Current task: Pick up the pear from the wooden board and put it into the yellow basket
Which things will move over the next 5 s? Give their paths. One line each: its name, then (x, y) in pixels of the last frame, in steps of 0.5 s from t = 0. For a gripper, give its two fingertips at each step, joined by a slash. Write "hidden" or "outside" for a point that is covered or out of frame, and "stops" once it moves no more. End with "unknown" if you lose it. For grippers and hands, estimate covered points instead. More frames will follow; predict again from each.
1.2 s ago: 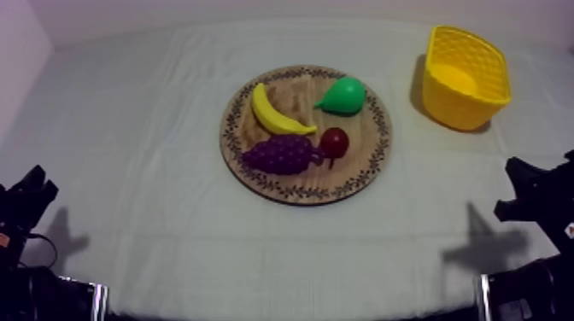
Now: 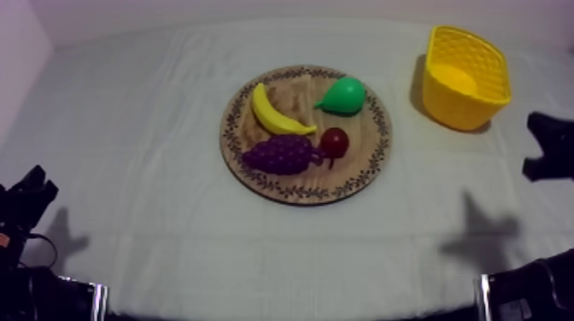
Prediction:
green toy pear: (343, 96) (343, 96) (343, 96) (343, 96) (343, 96) (343, 96) (343, 96) (342, 96) (363, 81) (415, 40) (459, 14)
robot's right gripper: (533, 117)/(533, 117) outside outside (371, 38)/(375, 31) (367, 69)/(371, 62) (361, 86)/(380, 44) (352, 94)/(370, 51) (332, 111)/(349, 74) (325, 116)/(336, 90) (366, 63)/(380, 37) (461, 22)/(479, 4)

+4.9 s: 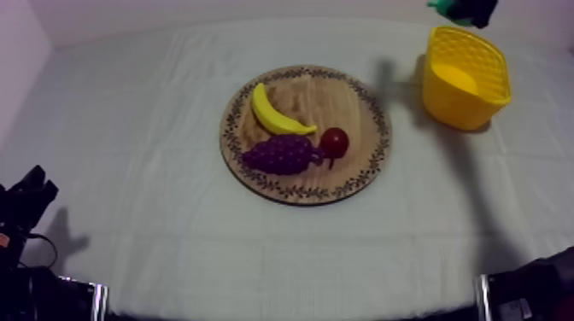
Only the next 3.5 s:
green toy pear: (457, 7) (465, 41) (467, 67) (462, 79) (457, 91) (458, 91) stops
robot's right gripper: (450, 17)/outside (465, 54)/(484, 39) (443, 77)/(464, 62) (450, 70)/(458, 65) (498, 67)/(499, 67) (522, 113)/(523, 113) (513, 168)/(513, 168) (521, 165)/(522, 165)

